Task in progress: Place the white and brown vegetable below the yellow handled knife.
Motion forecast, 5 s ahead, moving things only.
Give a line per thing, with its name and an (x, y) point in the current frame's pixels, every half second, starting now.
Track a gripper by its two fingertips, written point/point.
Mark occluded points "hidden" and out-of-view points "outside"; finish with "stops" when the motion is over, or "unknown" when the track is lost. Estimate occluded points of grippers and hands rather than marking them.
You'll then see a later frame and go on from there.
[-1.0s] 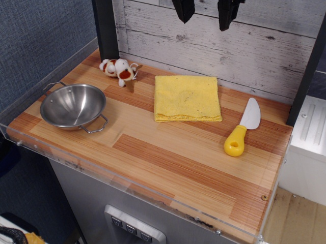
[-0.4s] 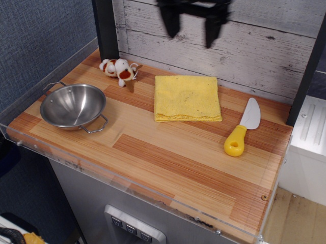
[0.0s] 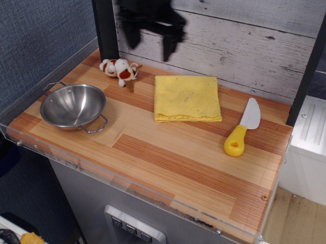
white and brown plush dog: (119, 70) (119, 70) (119, 70) (119, 70) (118, 70) (118, 70) (116, 71) (120, 50) (124, 29) (157, 55) (183, 97)
black robot gripper: (133, 48)/(166, 61) (115, 49)/(147, 60) (104, 52)/(135, 64) (104, 63)/(131, 72) (104, 70)/(129, 79) (109, 71)/(125, 76) (112, 73)/(122, 75) (116, 51)/(126, 54) (120, 30)/(130, 32) (151, 55)/(161, 58) (175, 97)/(184, 101)

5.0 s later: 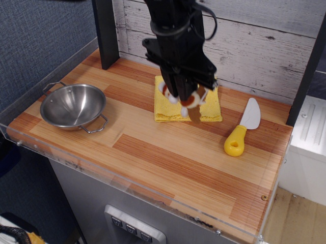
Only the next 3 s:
white and brown plush dog: (183, 97) (193, 137) (205, 176) (209, 187) (205, 182) (200, 176) (197, 172)
black robot gripper: (175, 97)/(184, 101) (183, 136)/(193, 142) (196, 175)/(204, 182) (198, 187)/(208, 197) (195, 180)/(218, 206) (186, 148)/(217, 172) (181, 104)/(219, 127)

